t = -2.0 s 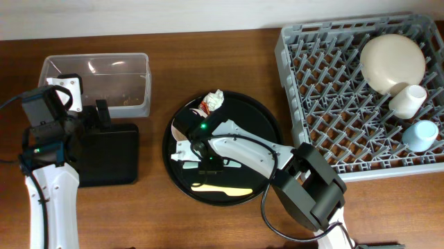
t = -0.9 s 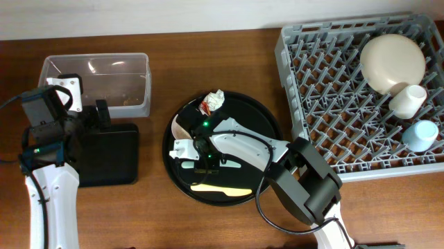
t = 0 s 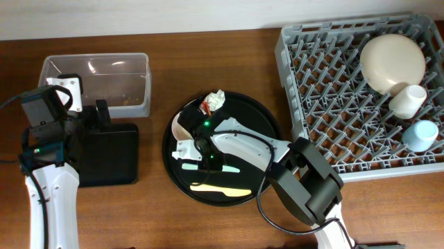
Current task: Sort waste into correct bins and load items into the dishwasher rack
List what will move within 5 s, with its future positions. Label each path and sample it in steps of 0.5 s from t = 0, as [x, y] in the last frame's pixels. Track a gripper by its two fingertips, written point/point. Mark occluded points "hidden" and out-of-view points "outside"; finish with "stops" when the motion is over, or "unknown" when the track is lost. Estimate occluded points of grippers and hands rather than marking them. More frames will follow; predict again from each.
mint green plastic knife: [211, 168] [210, 179] [210, 179] [210, 179] [210, 175] [219, 156] [227, 138] [234, 123] stops
robot's right gripper: [207, 167]/[208, 165] [209, 175]/[210, 159] [194, 181]/[195, 164] [187, 188]/[186, 171] [187, 180]/[187, 172] [193, 174]/[193, 166] [200, 135]/[203, 128] [226, 111]/[231, 105] [238, 88]/[247, 81] [244, 144]/[262, 131] [249, 142]/[265, 132]

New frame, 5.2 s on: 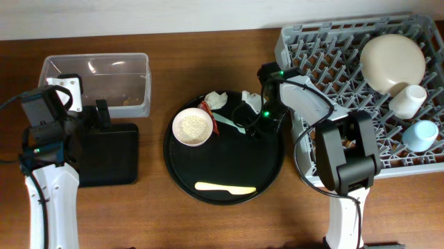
round black tray: [224, 147] [223, 147] [223, 148] [223, 148] [223, 148] [223, 148] [223, 148] [221, 148] [215, 147] stops
yellow plastic knife: [225, 188] [225, 188] [220, 189] [221, 189] [222, 189] [222, 189] [222, 189] [218, 189] [207, 187] stops
mint green plastic knife: [233, 124] [234, 125] [234, 128] [232, 127] [231, 126] [231, 127] [231, 129] [229, 128] [225, 130] stops
robot's right gripper: [248, 141]/[263, 133] [248, 141]/[262, 135] [250, 145]/[260, 141] [251, 150]/[260, 147] [249, 149]/[259, 144] [249, 149]/[254, 146] [245, 151]/[252, 147] [241, 155]/[249, 152] [240, 155]/[240, 155] [248, 159]/[249, 159] [236, 122]/[241, 120]

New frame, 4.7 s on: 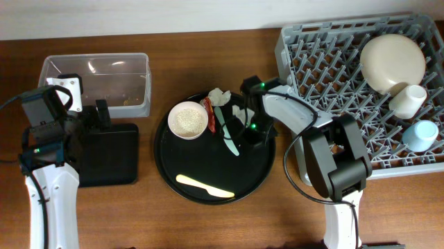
mint green plastic knife: [225, 131] [225, 131] [225, 131] [226, 132] [227, 132] [229, 132] [231, 132] [234, 133] stops
robot's right gripper: [249, 152]/[249, 152] [224, 116]/[235, 110] [221, 129]/[232, 122] [224, 129]/[230, 126] [227, 128]/[230, 127] [228, 131]/[232, 129] [232, 133]/[235, 131] [235, 130]/[242, 126] [221, 119]/[231, 113] [220, 122]/[229, 117] [224, 124]/[229, 121]

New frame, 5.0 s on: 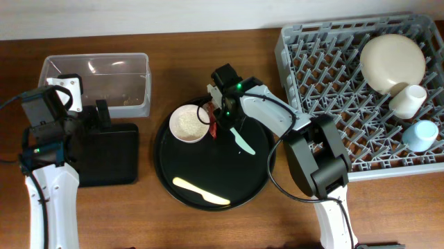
pink bowl of rice: [189, 123] [191, 122] [191, 122] [190, 123] [188, 124] [188, 124] [188, 124] [187, 126] [185, 127] [182, 130] [179, 135]
yellow plastic knife: [201, 192] [196, 191] [196, 191] [197, 192] [199, 194] [197, 193] [197, 193] [199, 193] [201, 194] [207, 194] [214, 194]
mint green plastic knife: [235, 133] [237, 136] [237, 136] [234, 137] [229, 139] [221, 145] [217, 148] stops
red wrapper: [212, 120] [214, 120] [214, 120] [213, 120] [210, 121] [210, 122] [210, 123] [208, 123] [207, 123] [203, 124] [196, 124]
crumpled white napkin: hidden hidden [225, 103] [223, 104] [219, 105] hidden hidden hidden hidden hidden [202, 104]
robot's right gripper: [224, 124]/[229, 121] [234, 123]/[238, 120] [227, 124]/[239, 118] [227, 125]/[234, 122] [224, 127]/[231, 125] [217, 139]/[223, 135] [214, 142]/[219, 138] [216, 140]/[221, 138] [213, 140]/[216, 138] stops

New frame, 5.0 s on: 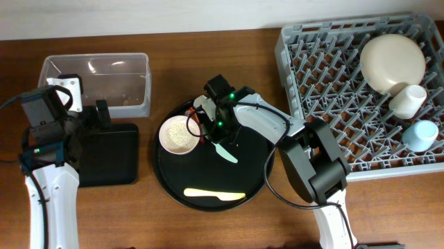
round black tray: [213, 154] [213, 154] [214, 153] [217, 153] [219, 152] [222, 149] [225, 147] stops
pink bowl of rice: [179, 135] [179, 135] [181, 134] [184, 133] [188, 130] [192, 124] [197, 118] [203, 112] stops
yellow plastic knife: [214, 194] [214, 194] [215, 194] [216, 194] [217, 193] [215, 190] [213, 186] [208, 183] [204, 181] stops
mint green plastic knife: [216, 145] [216, 145] [219, 145] [223, 143] [228, 142] [231, 140] [235, 137] stops
red wrapper: [196, 124] [196, 124] [199, 124] [202, 124] [206, 124] [211, 121] [217, 118] [222, 116] stops
robot's right gripper: [210, 140]/[214, 138] [210, 143]/[213, 140] [211, 142]/[214, 139] [222, 134]/[225, 131] [213, 135]/[222, 127] [208, 137]/[216, 129] [217, 132]/[220, 129] [230, 123]/[234, 120] [226, 127]/[235, 120] [232, 123]/[242, 116] [228, 125]/[238, 118]

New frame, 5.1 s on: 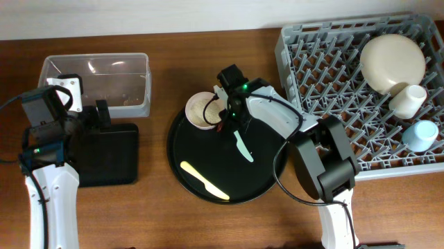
round black tray: [227, 146] [227, 146] [228, 146] [228, 146] [228, 146] [228, 146] [227, 146] [225, 148] [224, 150] [223, 151] [219, 152]
yellow plastic knife: [205, 181] [208, 182] [210, 183] [210, 183] [210, 183] [210, 183] [212, 184] [210, 186] [206, 187] [200, 186] [189, 182]
mint green plastic knife: [238, 138] [240, 136] [241, 134] [241, 133] [241, 133] [243, 132] [244, 131] [242, 133] [239, 137] [234, 142] [229, 147]
robot's right gripper: [228, 126]/[238, 119] [230, 123]/[236, 120] [234, 121]/[237, 118] [238, 117]/[246, 113] [231, 119]/[243, 113] [232, 118]/[237, 115] [233, 121]/[239, 119] [232, 122]/[236, 121] [231, 126]/[234, 125] [229, 137]/[237, 133] [224, 141]/[230, 136]

